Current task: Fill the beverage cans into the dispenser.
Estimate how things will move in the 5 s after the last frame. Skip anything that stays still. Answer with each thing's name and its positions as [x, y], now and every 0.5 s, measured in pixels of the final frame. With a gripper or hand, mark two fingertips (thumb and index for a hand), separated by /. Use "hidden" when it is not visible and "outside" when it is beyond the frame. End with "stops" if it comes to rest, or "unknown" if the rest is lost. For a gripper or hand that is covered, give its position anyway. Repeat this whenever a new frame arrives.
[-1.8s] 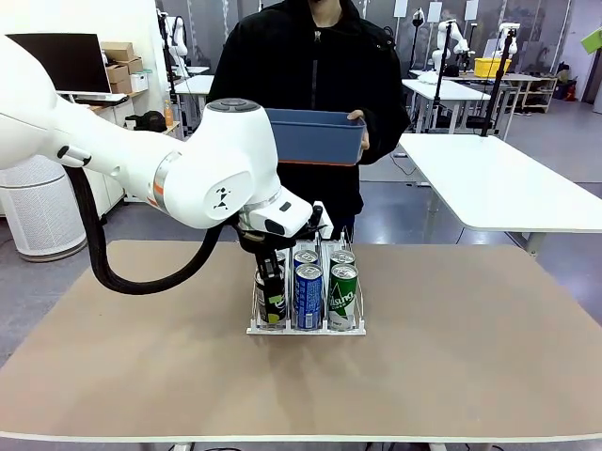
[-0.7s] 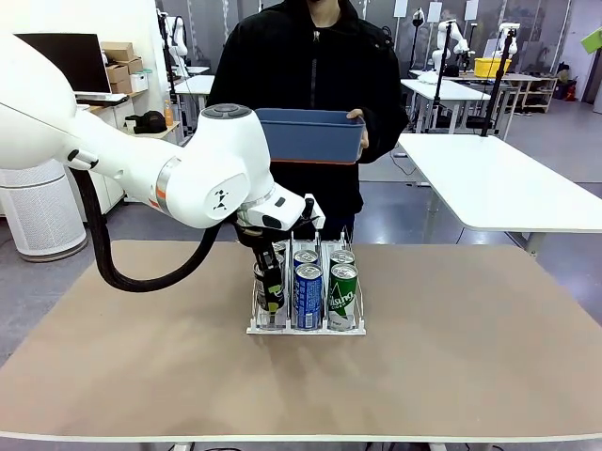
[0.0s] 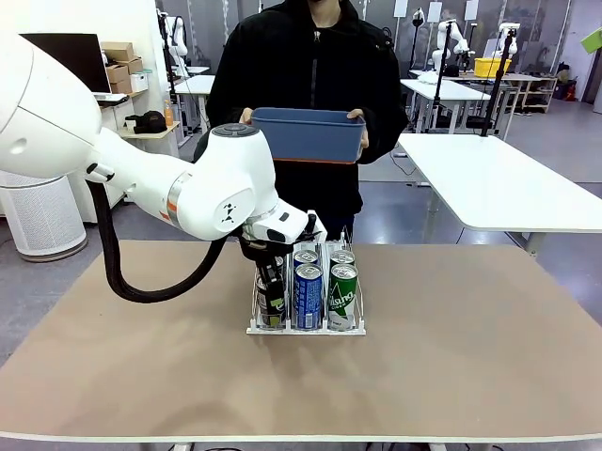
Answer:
hand on the left: [252, 111]/[252, 141] [251, 111]/[252, 141] outside outside outside [252, 113]/[253, 146] [252, 112]/[253, 149] [255, 112]/[255, 153] [261, 117]/[253, 155] [269, 122]/[258, 156] [273, 123]/[261, 157]
hand on the right: [347, 116]/[362, 144] [347, 116]/[362, 144] [347, 116]/[362, 144] [348, 116]/[363, 144] [347, 116]/[362, 145] [347, 116]/[362, 145] [348, 117]/[363, 145] [350, 118]/[364, 146] [347, 117]/[369, 135] [320, 123]/[334, 135] [309, 126]/[317, 135]
robot's left gripper: [275, 304]/[270, 286] [277, 306]/[269, 283] [280, 298]/[269, 268] [279, 292]/[267, 262] [279, 293]/[267, 263] [282, 278]/[269, 251] [221, 207]/[208, 187] [175, 120]/[160, 104] [167, 99]/[152, 82] [168, 99]/[152, 82] [166, 74]/[142, 59]

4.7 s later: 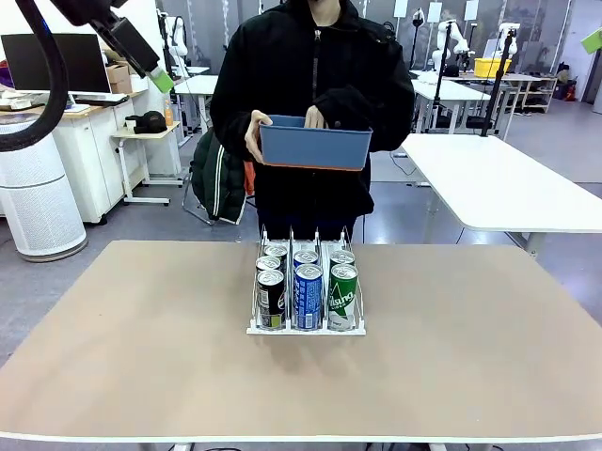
green beverage can: hidden hidden [315, 124] [346, 84] [396, 51] [419, 81] [429, 108] [428, 106] [435, 117] [440, 118] [442, 118]
blue plastic bin: [315, 143] [316, 144] [318, 145] [311, 143] [305, 141] [295, 141] [288, 143] [285, 148] [291, 148] stops
hand on the left: [272, 123]/[261, 157] [273, 123]/[262, 157] [274, 123]/[263, 158] [268, 122]/[256, 156] [263, 121]/[250, 155] [254, 121]/[242, 155] [247, 123]/[234, 156] [243, 126]/[230, 160] [250, 127]/[236, 161] stops
hand on the right: [307, 127]/[315, 137] [311, 125]/[319, 133] [315, 123]/[323, 129] [342, 84]/[347, 101] [380, 59]/[388, 74] [398, 85]/[412, 102] [405, 108]/[424, 127] [404, 108]/[424, 125] [412, 117]/[433, 135] [415, 118]/[437, 137] [416, 118]/[438, 137]
robot's left gripper: [167, 89]/[148, 74] [165, 67]/[141, 52] stops

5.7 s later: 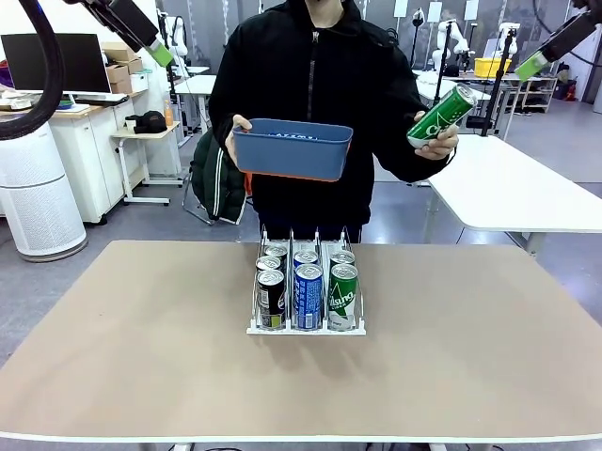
robot's right gripper: [523, 70]/[518, 76] [491, 73]/[479, 81] [476, 86]/[461, 94] [475, 86]/[460, 94] [468, 88]/[454, 97] [459, 96]/[445, 103] [456, 105]/[443, 110] [449, 112]/[442, 115] stops

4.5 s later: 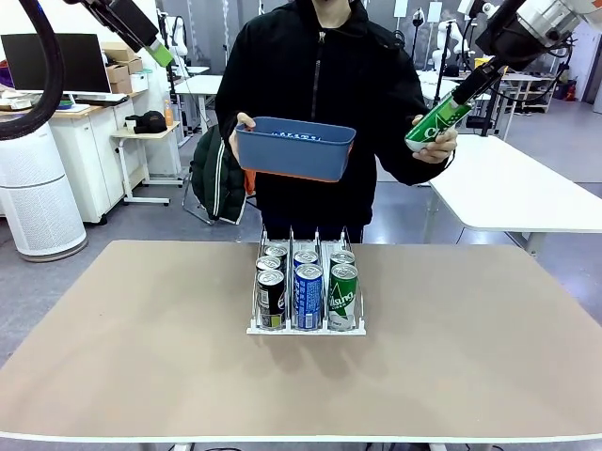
green beverage can: [437, 123] [438, 123] [438, 123] [438, 123] [438, 123] [438, 123] [442, 126] [456, 153] [459, 197] [439, 224] [420, 242]
blue plastic bin: [295, 149] [295, 149] [295, 149] [292, 149] [284, 150] [278, 152] [284, 151] [293, 147] [297, 146] [301, 146] [303, 146]
hand on the left: [255, 125]/[240, 160] [255, 125]/[240, 160] [256, 125]/[240, 160] [252, 125]/[236, 159] [243, 127]/[229, 160] [237, 130]/[224, 163] [242, 130]/[229, 164] [252, 126]/[239, 161] [256, 125]/[243, 161] [259, 126]/[247, 161] [261, 126]/[249, 161]
hand on the right: [413, 121]/[435, 139] [414, 121]/[436, 139] [414, 121]/[436, 139] [411, 109]/[453, 144] [407, 103]/[460, 152] [409, 106]/[458, 158] [404, 109]/[436, 162] [355, 120]/[347, 168] [344, 124]/[351, 165] [347, 126]/[354, 165] [349, 126]/[356, 165]
robot's right gripper: [451, 113]/[443, 116] [452, 113]/[444, 116] [452, 113]/[444, 116] [452, 113]/[444, 116] [451, 114]/[443, 117] [451, 114]/[443, 117] [452, 114]/[444, 117] [474, 140]/[472, 148] [464, 187]/[470, 201] [453, 201]/[459, 215] [434, 217]/[440, 232]

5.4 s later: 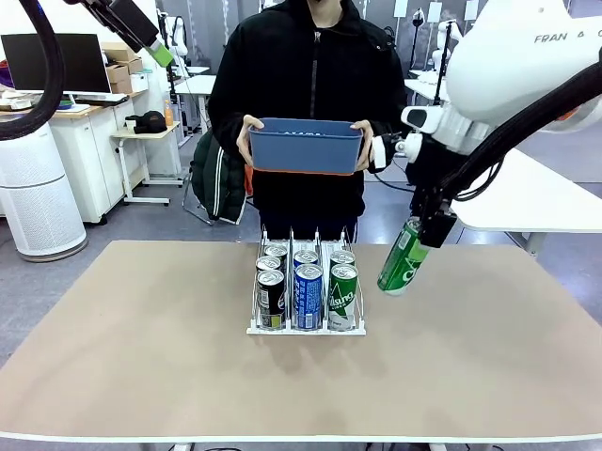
green beverage can: [404, 257] [389, 282] [377, 292] [360, 291] [354, 287] [349, 287] [345, 285] [344, 289] [344, 295] stops
green beverage can: [342, 297] [342, 297] [342, 297] [342, 297] [342, 293] [340, 288] [339, 282] stops
green beverage can: [341, 283] [341, 283] [341, 283] [341, 283] [341, 280] [340, 276] [340, 271] hidden hidden hidden [340, 271]
robot's right gripper: [412, 238]/[416, 256] [394, 268]/[400, 285] [383, 275]/[389, 293] [364, 276]/[368, 294] [356, 269]/[360, 289] [353, 270]/[357, 291] [348, 271]/[351, 291] [347, 272]/[349, 292] [348, 278]/[349, 300] [346, 264]/[349, 295] [349, 243]/[350, 275]

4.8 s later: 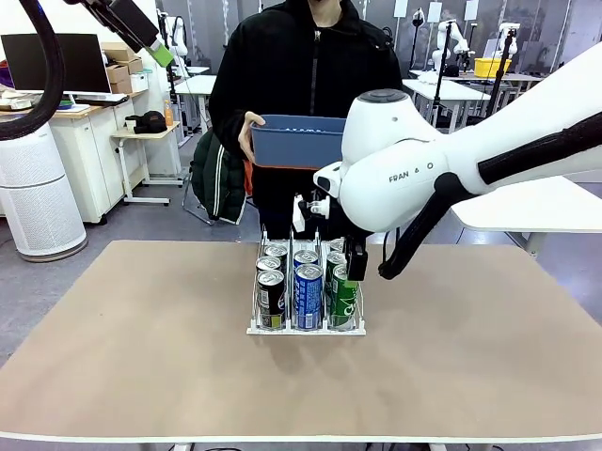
robot's right gripper: [348, 252]/[350, 284] [354, 235]/[353, 265] [356, 233]/[354, 263] [356, 234]/[354, 263] [356, 232]/[354, 261] [387, 165]/[376, 183] [441, 67]/[426, 77] [468, 19]/[449, 22] [468, 18]/[449, 20] [466, 22]/[448, 24] [466, 28]/[452, 28]

